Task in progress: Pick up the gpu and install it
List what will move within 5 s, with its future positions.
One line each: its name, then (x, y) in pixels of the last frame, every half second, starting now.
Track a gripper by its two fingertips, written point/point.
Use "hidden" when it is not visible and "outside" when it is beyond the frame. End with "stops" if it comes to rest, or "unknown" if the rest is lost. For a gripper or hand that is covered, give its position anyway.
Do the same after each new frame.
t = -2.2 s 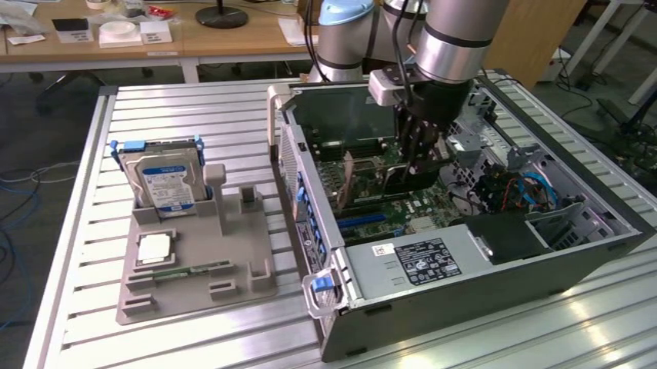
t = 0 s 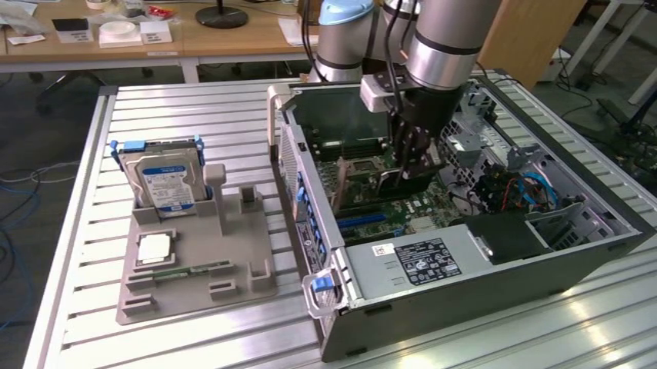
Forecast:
graphics card: (387, 188) (385, 188) (383, 190) (382, 192) (381, 193) (380, 193) stops
gripper: (397, 176)/(401, 183) (395, 177)/(399, 185) (393, 178)/(397, 186) (392, 181)/(396, 188) (391, 182)/(395, 190) (390, 182)/(394, 190) (388, 183)/(392, 191) (386, 186)/(390, 194) stops

